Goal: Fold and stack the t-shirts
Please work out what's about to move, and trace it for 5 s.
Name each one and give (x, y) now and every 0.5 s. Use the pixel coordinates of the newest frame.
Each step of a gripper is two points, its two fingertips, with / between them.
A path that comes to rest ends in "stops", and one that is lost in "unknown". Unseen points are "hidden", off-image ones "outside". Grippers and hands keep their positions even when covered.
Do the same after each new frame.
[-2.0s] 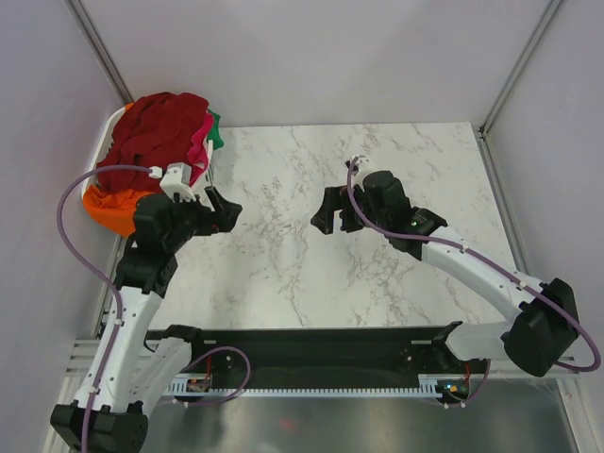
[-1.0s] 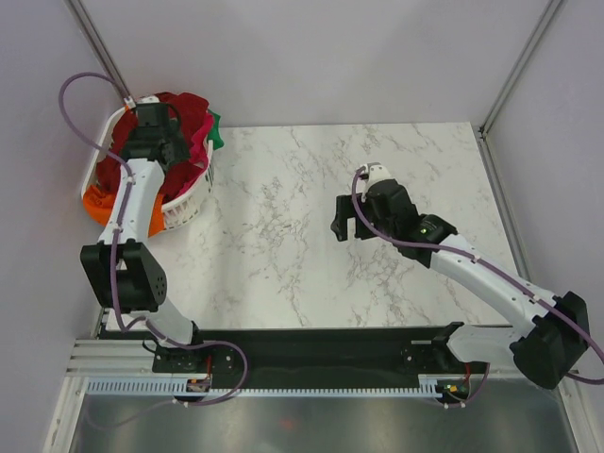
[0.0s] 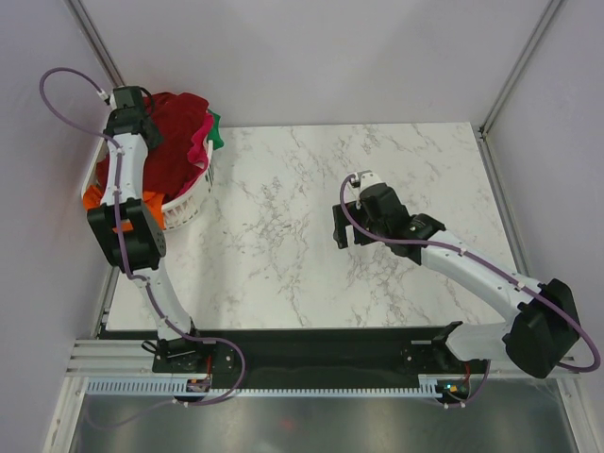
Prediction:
dark red t-shirt: (157, 143) (164, 140) (224, 112) (287, 201) (281, 203) (281, 203) (286, 203) (319, 204) (346, 210) stops
robot's left gripper: (141, 150)/(154, 143) (138, 127)/(138, 127) (340, 84)/(340, 84) (346, 188)/(376, 200) (274, 193)/(307, 199) (232, 230)/(266, 233) (227, 241)/(261, 243) (229, 241)/(263, 243) (231, 242)/(265, 243) (223, 237)/(252, 227) (225, 232)/(251, 222)
robot's right gripper: (335, 235)/(365, 227) (335, 237)/(364, 229) (361, 213)/(396, 212) (423, 191)/(460, 205) (367, 250)/(399, 256) (346, 246)/(374, 251) (366, 234)/(366, 234) (420, 230)/(420, 230) (423, 225)/(446, 240) (356, 231)/(381, 233) (341, 266)/(358, 264)

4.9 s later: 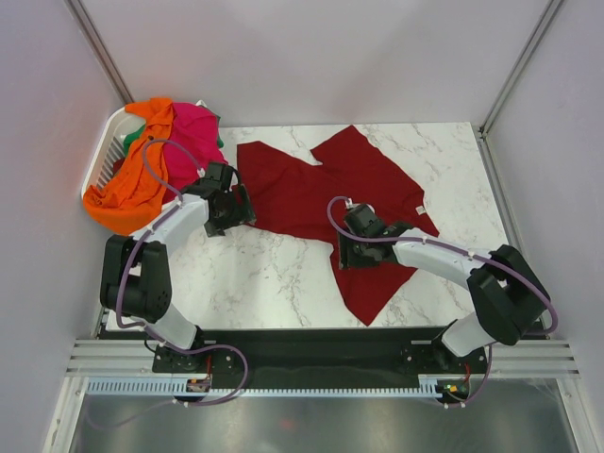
dark red t-shirt: (346, 210) (346, 210) (345, 210) (345, 210) (345, 210) (344, 211) (337, 222) (331, 234) stops
robot's left gripper: (225, 233)/(252, 222) (221, 232)/(247, 220) (220, 223)/(244, 212) (225, 213)/(249, 202) (222, 215)/(247, 205) (226, 225)/(246, 218) (239, 235)/(239, 235) (230, 271)/(244, 264) (220, 279)/(248, 264) (238, 216)/(266, 206) (233, 199)/(258, 190)
robot's right gripper: (340, 266)/(358, 264) (346, 270)/(351, 270) (350, 274)/(350, 274) (357, 274)/(357, 274) (358, 273)/(358, 273) (358, 270)/(358, 270) (361, 272)/(361, 272) (342, 331)/(342, 331) (328, 313)/(357, 295) (362, 193)/(391, 198) (357, 158)/(377, 165)

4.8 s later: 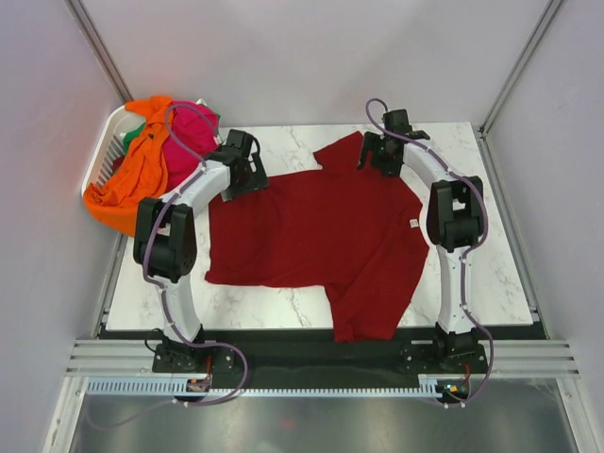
dark red t-shirt: (330, 234) (337, 229) (349, 224) (359, 219) stops
robot's left gripper: (237, 199)/(263, 189) (233, 197)/(258, 189) (241, 183)/(268, 177) (224, 215)/(251, 208) (232, 229)/(254, 222) (248, 234)/(248, 234) (242, 206)/(251, 203) (217, 246)/(242, 237) (225, 250)/(247, 241) (242, 235)/(242, 234) (243, 231)/(243, 231)
robot's right gripper: (358, 169)/(380, 175) (376, 148)/(393, 158) (398, 136)/(414, 149) (389, 137)/(414, 148) (365, 235)/(394, 239) (372, 229)/(402, 231) (374, 231)/(404, 232) (378, 234)/(409, 236) (384, 253)/(415, 259) (373, 296)/(403, 302) (377, 335)/(401, 336)

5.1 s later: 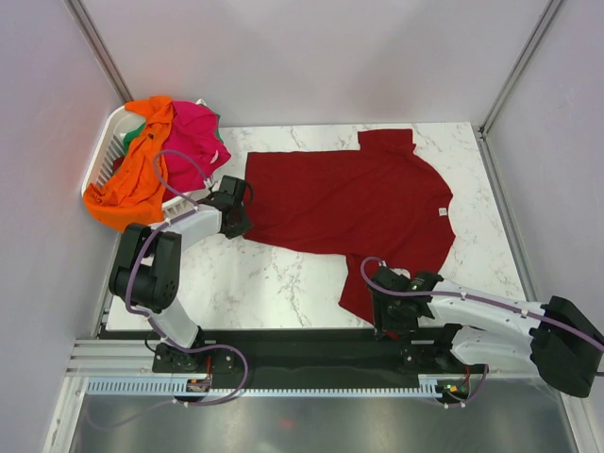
dark red t-shirt: (359, 219) (357, 217) (353, 214) (345, 212) (337, 204) (340, 201) (340, 199) (340, 197) (340, 196) (341, 195) (339, 199)
robot's left gripper: (243, 231)/(243, 231) (243, 232)/(243, 232) (239, 238)/(239, 238) (234, 253)/(234, 253) (236, 244)/(236, 244) (228, 230)/(229, 229) (225, 220)/(247, 210) (217, 222)/(242, 215) (231, 230)/(249, 226) (243, 223)/(243, 223) (243, 221)/(250, 220)
robot's right gripper: (377, 337)/(397, 337) (385, 330)/(393, 330) (385, 317)/(385, 317) (393, 296)/(393, 296) (384, 224)/(384, 224) (386, 187)/(386, 187) (400, 182)/(400, 182) (404, 180)/(404, 180) (405, 185)/(405, 185) (406, 190)/(406, 190) (412, 189)/(412, 189)

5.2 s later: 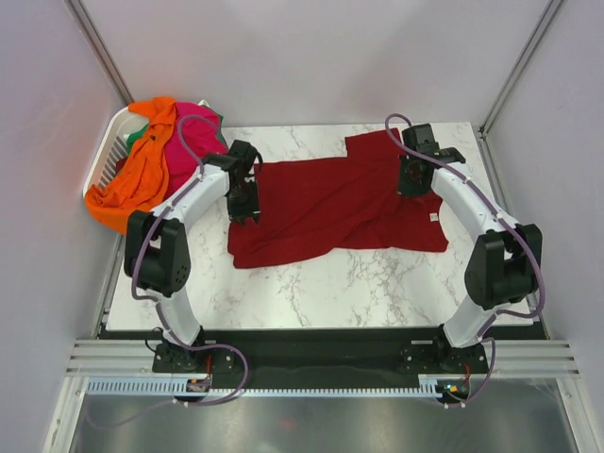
dark red t-shirt: (338, 202) (338, 202) (338, 202) (338, 202) (337, 204) (331, 212) (327, 219) stops
robot's left gripper: (246, 225)/(257, 223) (223, 258)/(248, 252) (231, 268)/(253, 262) (240, 265)/(247, 263) (242, 261)/(244, 260) (241, 270)/(244, 268) (236, 282)/(251, 275) (239, 309)/(253, 302) (230, 312)/(244, 303) (227, 310)/(242, 301) (226, 305)/(241, 296)
robot's right gripper: (406, 195)/(406, 195) (405, 198)/(405, 198) (403, 202)/(403, 202) (402, 202)/(402, 202) (401, 205)/(401, 205) (398, 240)/(398, 240) (399, 237)/(399, 237) (398, 245)/(398, 245) (394, 243)/(394, 243) stops

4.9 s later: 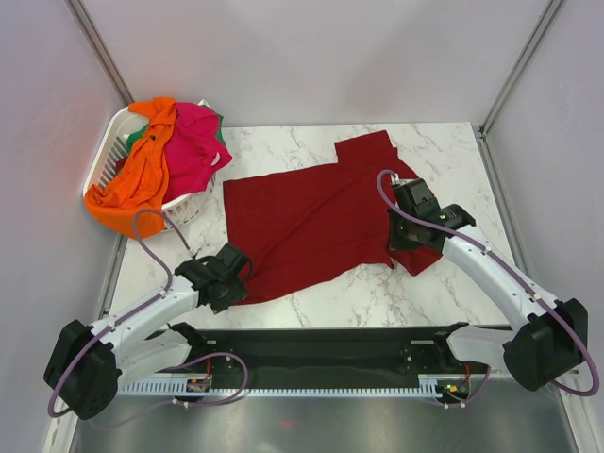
dark red t-shirt: (327, 219) (327, 219) (327, 219) (327, 223) (331, 231) (331, 232) (332, 228) (336, 220) (336, 217) stops
robot's left gripper: (227, 305)/(242, 296) (232, 301)/(236, 298) (238, 296)/(238, 296) (239, 303)/(239, 303) (235, 305)/(235, 305) (231, 310)/(231, 310) (238, 279)/(238, 279) (234, 241)/(234, 241) (232, 230)/(232, 230) (230, 230)/(230, 230) (228, 228)/(228, 228)
robot's right gripper: (391, 245)/(391, 245) (391, 245)/(391, 245) (395, 246)/(395, 246) (408, 263)/(408, 263) (416, 290)/(416, 290) (427, 280)/(427, 280) (410, 254)/(410, 254) (394, 228)/(394, 228) (396, 204)/(396, 204) (401, 193)/(401, 193) (408, 194)/(408, 194)

